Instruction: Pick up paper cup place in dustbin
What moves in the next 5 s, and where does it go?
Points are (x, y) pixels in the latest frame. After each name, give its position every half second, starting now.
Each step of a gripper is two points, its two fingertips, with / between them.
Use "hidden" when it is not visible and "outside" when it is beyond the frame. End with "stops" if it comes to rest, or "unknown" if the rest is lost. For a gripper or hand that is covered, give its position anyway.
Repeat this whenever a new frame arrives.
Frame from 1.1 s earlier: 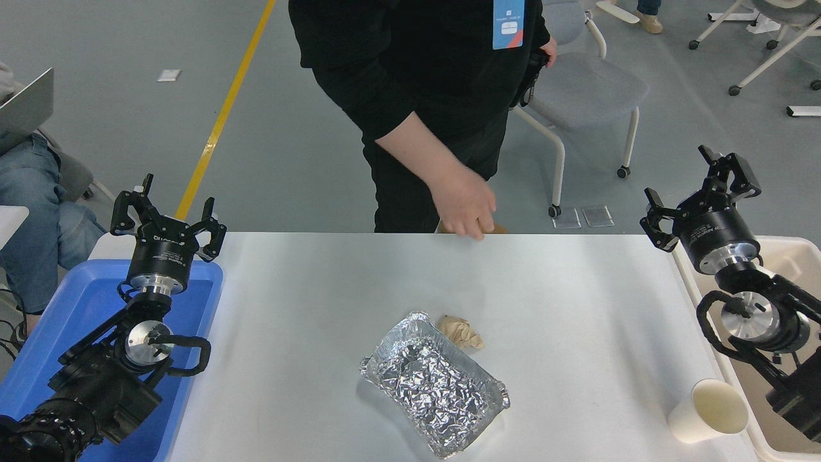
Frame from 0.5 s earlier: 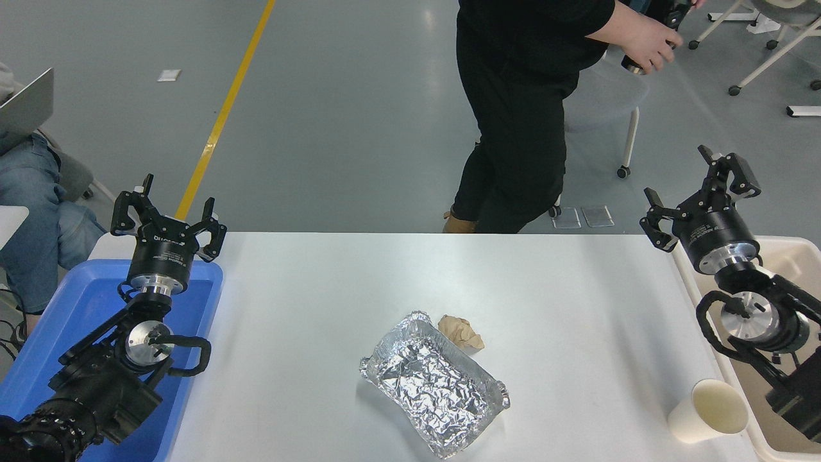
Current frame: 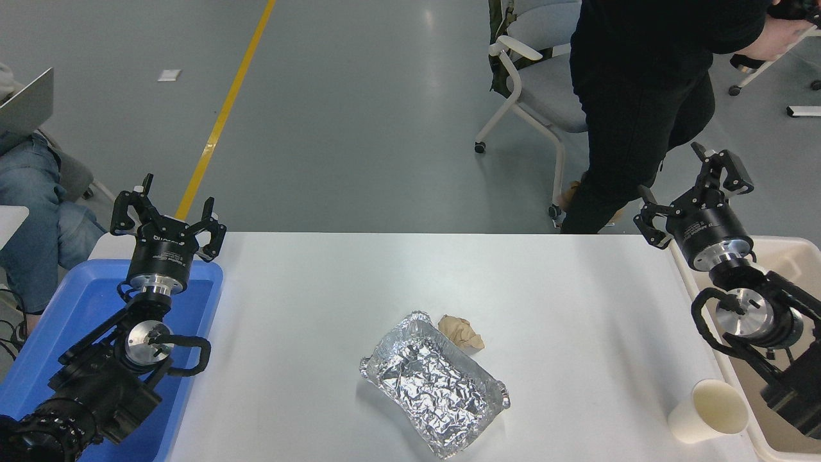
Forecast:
white paper cup: (708, 412) (708, 412) (708, 412) (708, 412) (708, 412) (708, 412) (708, 412) (708, 412) (708, 412) (707, 410) (698, 391)
robot's right gripper: (690, 146)/(642, 185) (670, 128)/(634, 175) (633, 134)/(636, 184) (649, 182)/(690, 218) (654, 250)/(717, 263) (671, 280)/(742, 291) (740, 347)/(817, 357) (751, 389)/outside (740, 412)/(810, 435) (723, 415)/(779, 435) (723, 416)/(723, 416)

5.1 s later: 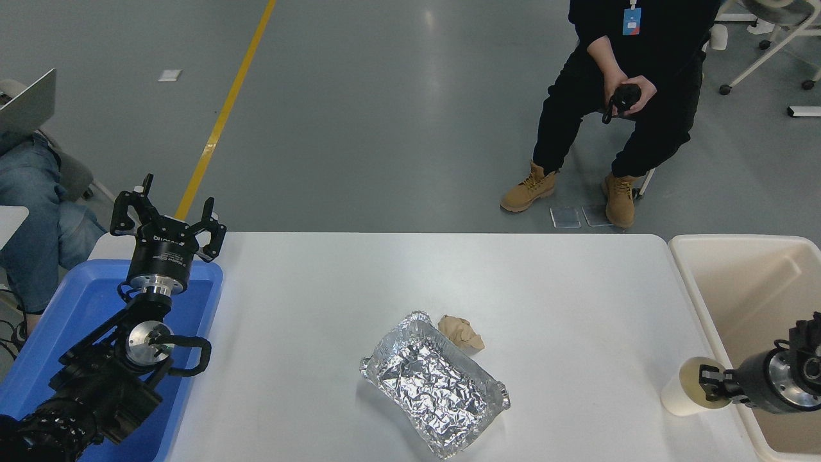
white paper cup: (695, 386) (681, 334) (676, 257) (694, 197) (720, 172) hidden hidden (802, 341) hidden hidden hidden
robot's right gripper: (716, 399)/(716, 399) (696, 339)/(696, 339) (689, 274)/(689, 274) (692, 208)/(692, 208) (786, 174)/(786, 174) outside outside outside (814, 335)/outside (746, 218)/(781, 261) (607, 173)/(655, 198)

